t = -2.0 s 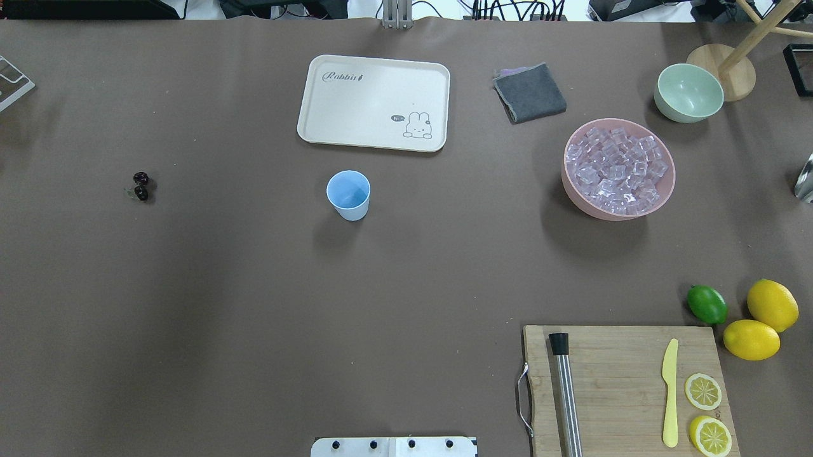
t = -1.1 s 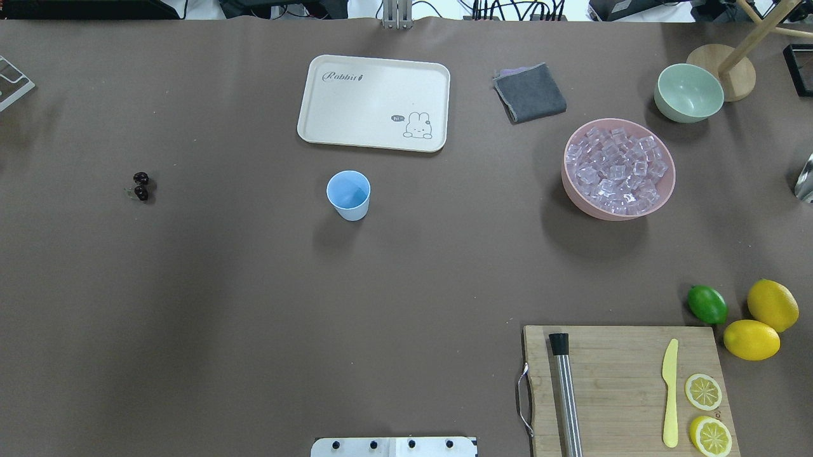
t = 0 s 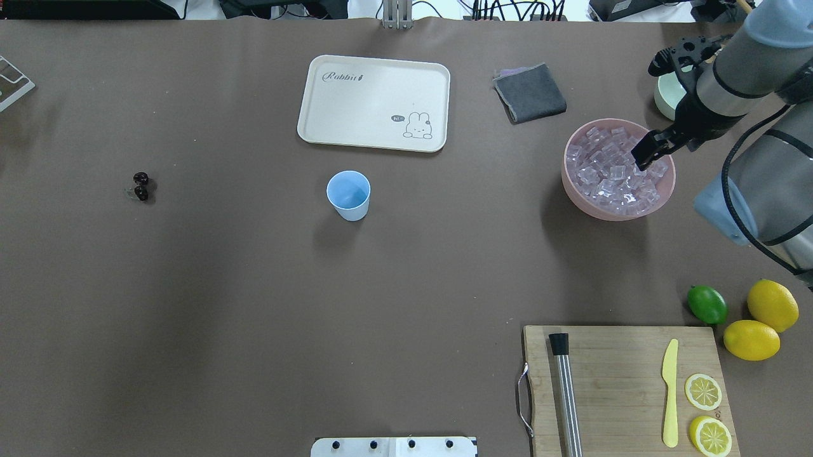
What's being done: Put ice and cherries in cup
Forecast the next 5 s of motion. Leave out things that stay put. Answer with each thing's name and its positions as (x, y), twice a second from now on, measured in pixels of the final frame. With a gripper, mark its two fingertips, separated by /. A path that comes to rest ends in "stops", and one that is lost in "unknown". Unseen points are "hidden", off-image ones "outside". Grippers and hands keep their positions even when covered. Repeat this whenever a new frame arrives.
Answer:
clear ice cube: (611, 194) (611, 194) (611, 194) (611, 194) (610, 194) (606, 180) (522, 175) hidden hidden hidden (352, 199)
robot's right gripper: (641, 166)/(686, 148) (613, 174)/(658, 168) (594, 183)/(634, 182) (596, 193)/(623, 192) (600, 194)/(612, 193) (599, 180)/(612, 179) (512, 176)/(526, 177) (380, 185)/(394, 187) (340, 179)/(354, 183) (341, 176)/(385, 187) (479, 184)/(531, 187)

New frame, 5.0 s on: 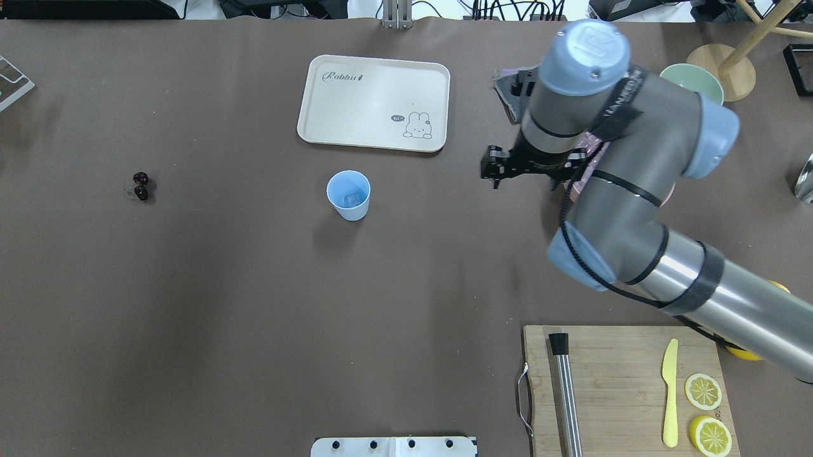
clear ice cube: hidden hidden hidden (592, 178) (592, 178) (592, 178) (592, 178) (592, 178) (592, 178) (596, 170) (561, 167)
robot's right gripper: (492, 184)/(543, 186) (586, 179)/(635, 171) (601, 174)/(644, 162) (596, 175)/(629, 165) (582, 184)/(612, 172) (586, 187)/(610, 175) (588, 187)/(607, 178) (586, 186)/(603, 178) (580, 182)/(597, 175) (584, 173)/(594, 168) (559, 164)/(571, 161)

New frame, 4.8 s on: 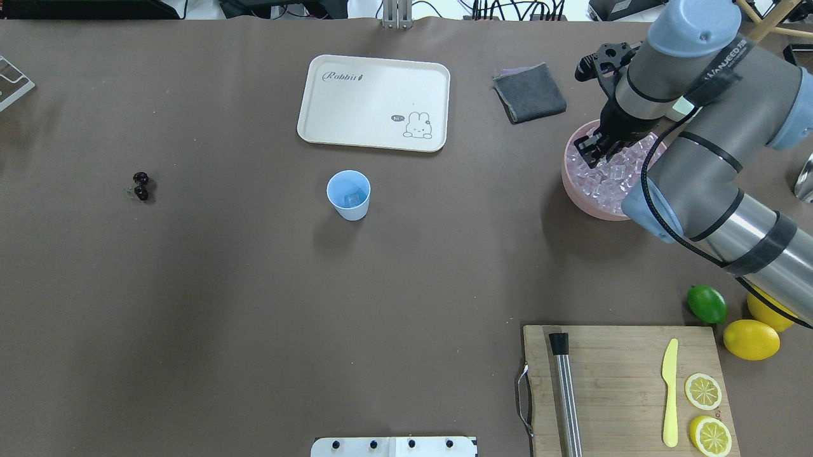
clear ice cube: (601, 163) (514, 173) (427, 183) (340, 193) (347, 195) stops
robot's right gripper: (587, 164)/(598, 160) (481, 176)/(494, 174) (354, 182)/(366, 185) (337, 182)/(352, 186) (372, 181)/(415, 187) (526, 190)/(576, 182) (601, 189)/(646, 174) (607, 185)/(645, 173) (606, 183)/(639, 173) (601, 182)/(630, 174) (604, 182)/(628, 176)

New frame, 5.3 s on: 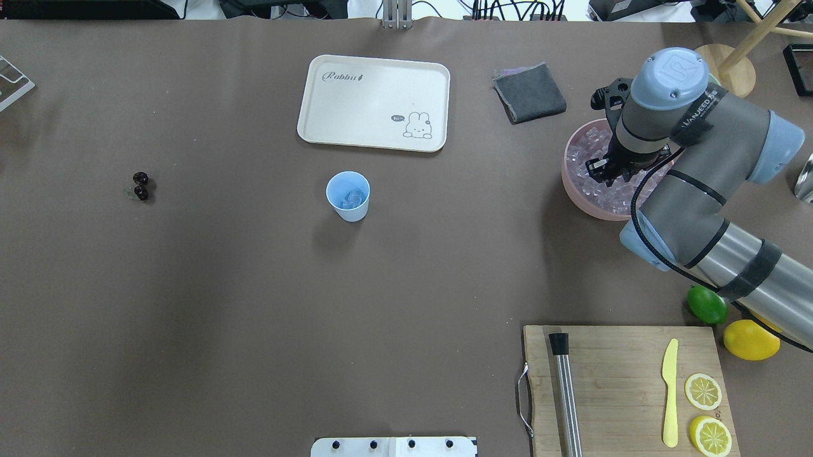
clear ice cube: (617, 182) (608, 172) (582, 161) hidden (341, 187) (341, 193) (346, 202) stops
robot's left gripper: outside outside outside outside outside outside outside outside outside (27, 96)/(73, 108) (61, 111)/(108, 122)
robot's right gripper: (605, 181)/(624, 176) (604, 168)/(616, 166) (554, 163)/(566, 161) (391, 177)/(404, 178) (345, 186)/(358, 188) (337, 184)/(359, 188) (345, 167)/(397, 177) (546, 119)/(599, 121) (789, 91)/outside outside outside

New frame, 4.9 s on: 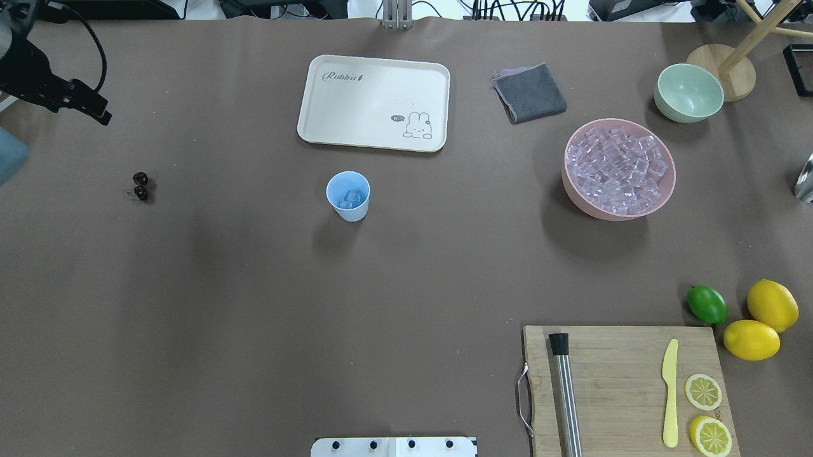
pair of dark cherries: (141, 185) (141, 185) (141, 185) (142, 187) (163, 178) (223, 163) (319, 166) (350, 192) stops
robot's left gripper: (60, 108)/(107, 120) (98, 140)/(142, 145) (118, 165)/(160, 168) (126, 176)/(151, 178) (146, 182)/(157, 183) (214, 135)/(225, 134) (316, 148)/(328, 144) (335, 170)/(352, 164) (251, 154)/(299, 139) (34, 90)/(85, 82) outside

